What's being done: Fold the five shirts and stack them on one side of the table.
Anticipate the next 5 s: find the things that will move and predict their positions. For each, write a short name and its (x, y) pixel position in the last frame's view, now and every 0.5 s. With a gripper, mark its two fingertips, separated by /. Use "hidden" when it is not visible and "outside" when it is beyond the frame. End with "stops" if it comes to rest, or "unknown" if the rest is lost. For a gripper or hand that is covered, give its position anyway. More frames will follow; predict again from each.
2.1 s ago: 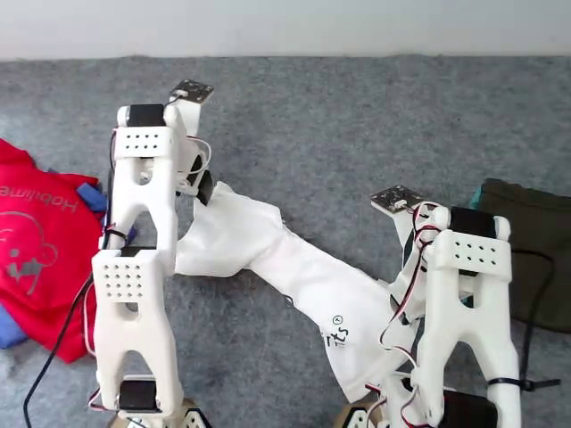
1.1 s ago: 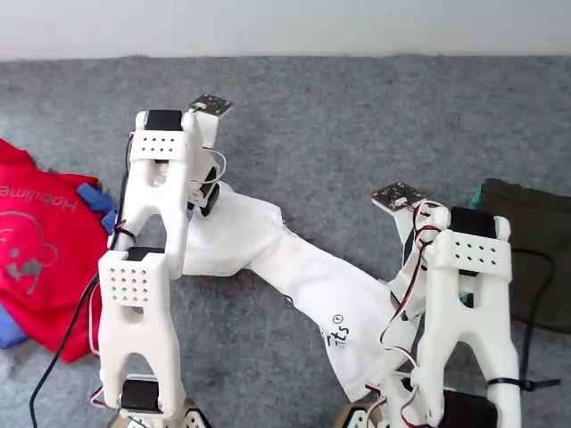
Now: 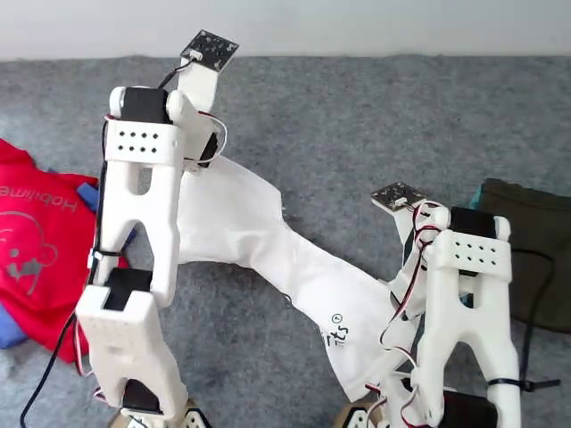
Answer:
white printed T-shirt: (294, 267) (303, 281) (305, 282) (305, 282) (305, 282) (307, 281) (310, 254) (296, 188) (272, 176) (267, 227) (266, 236)
left gripper: (198, 172)/(190, 169) (189, 214)/(180, 210) (190, 283)/(181, 279) (198, 276)/(163, 269) (196, 271)/(170, 268) (191, 258)/(179, 256) (167, 194)/(158, 192) (99, 91)/(88, 91) (23, 77)/(12, 78) (14, 129)/(3, 128) (67, 99)/(55, 96)
right gripper: (405, 324)/(414, 319) (408, 321)/(417, 317) (408, 321)/(417, 317) (408, 321)/(417, 317) (408, 321)/(417, 317) (416, 309)/(425, 304) (443, 247)/(453, 243) (490, 154)/(506, 147) (537, 137)/(556, 132) (539, 169)/(558, 168) (499, 142)/(515, 134)

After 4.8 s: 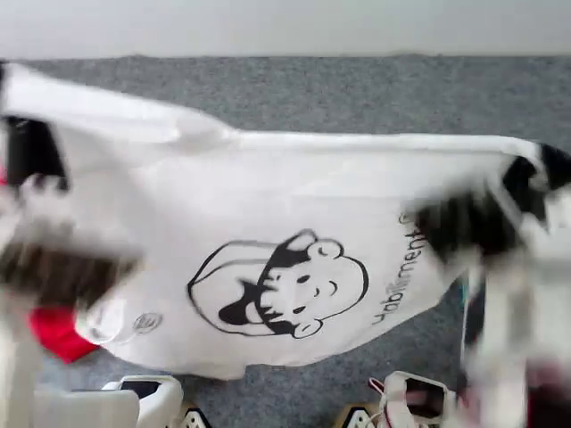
white printed T-shirt: (260, 239) (275, 232) (281, 190) (280, 205) (279, 221) (278, 233) (276, 239) stops
left gripper: (21, 118)/(7, 112) (137, 71)/(126, 70) (166, 34)/(156, 31) (169, 99)/(160, 96) (171, 165)/(163, 162) (173, 237)/(164, 233) (178, 296)/(165, 292) (201, 306)/(172, 301) (157, 286)/(129, 285) (70, 299)/(48, 306) (43, 305)/(23, 316)
right gripper: (526, 159)/(546, 149) (459, 116)/(469, 112) (426, 67)/(437, 62) (421, 114)/(431, 109) (416, 160)/(426, 155) (413, 206)/(422, 201) (416, 219)/(427, 213) (425, 217)/(447, 206) (385, 215)/(409, 203) (288, 263)/(305, 246) (209, 325)/(228, 304)

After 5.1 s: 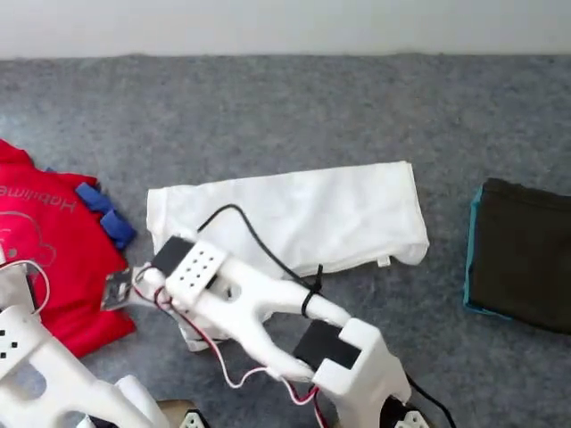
white printed T-shirt: (275, 240) (275, 240) (274, 239) (280, 232) (286, 224) (287, 223) stops
right gripper: (194, 337)/(214, 316) (194, 349)/(203, 339) (193, 333)/(200, 325) (204, 282)/(210, 273) (215, 230)/(221, 222) (207, 230)/(214, 222) (202, 231)/(210, 223) (225, 203)/(232, 195) (227, 245)/(235, 237) (254, 256)/(263, 251) (263, 235)/(273, 228)

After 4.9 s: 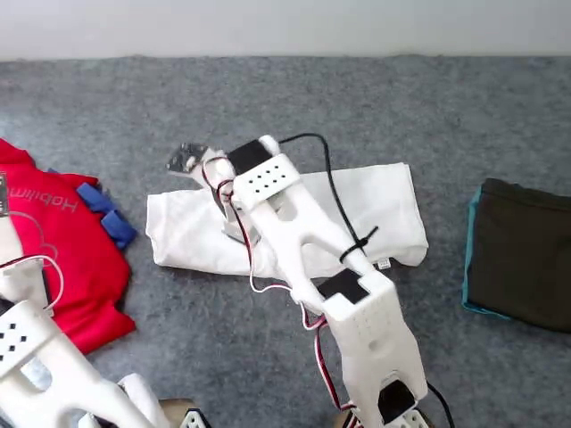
white printed T-shirt: (291, 226) (291, 226) (291, 226) (297, 225) (314, 225) (330, 224) (293, 224) (273, 226) (264, 227) (255, 228) (255, 228)
right gripper: (247, 241)/(255, 234) (327, 212)/(346, 203) (358, 211)/(387, 206) (386, 210)/(415, 208) (407, 212)/(426, 210) (427, 214)/(436, 211) (328, 208)/(336, 202) (282, 208)/(291, 200) (272, 212)/(283, 202) (262, 216)/(275, 203) (229, 217)/(240, 206)

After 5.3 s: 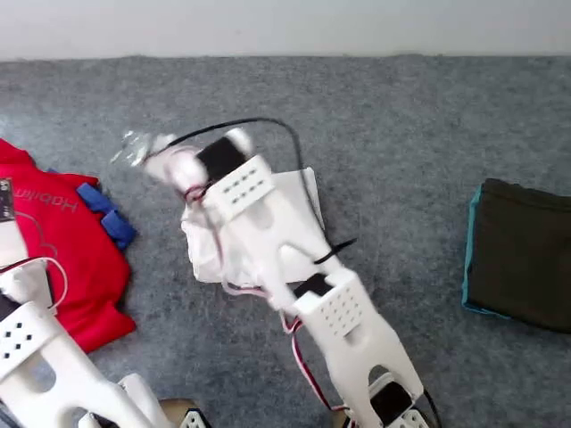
white printed T-shirt: (255, 228) (255, 229) (255, 230) (255, 230) (249, 226) (249, 226) (249, 226) (261, 226) (281, 228) (301, 229) (317, 219)
right gripper: (210, 218)/(219, 208) (193, 265)/(201, 255) (195, 249)/(203, 240) (220, 288)/(229, 281) (186, 257)/(195, 248) (216, 259)/(226, 253) (246, 261)/(256, 258) (278, 258)/(288, 255) (312, 250)/(322, 246) (347, 242)/(355, 236) (363, 204)/(369, 195)

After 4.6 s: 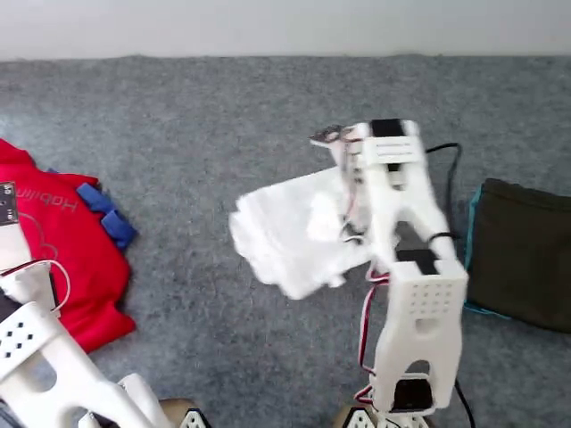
white printed T-shirt: (305, 229) (319, 217) (319, 217) (319, 218) (319, 219) (314, 222) (313, 223) (313, 223) (313, 223) (320, 221) (366, 209)
right gripper: (353, 241)/(362, 235) (365, 194)/(370, 185) (344, 203)/(354, 196) (311, 253)/(321, 249) (296, 222)/(306, 218) (268, 249)/(278, 244) (302, 215)/(314, 213) (310, 210)/(357, 223) (319, 215)/(363, 228) (328, 212)/(350, 217) (368, 190)/(381, 192)

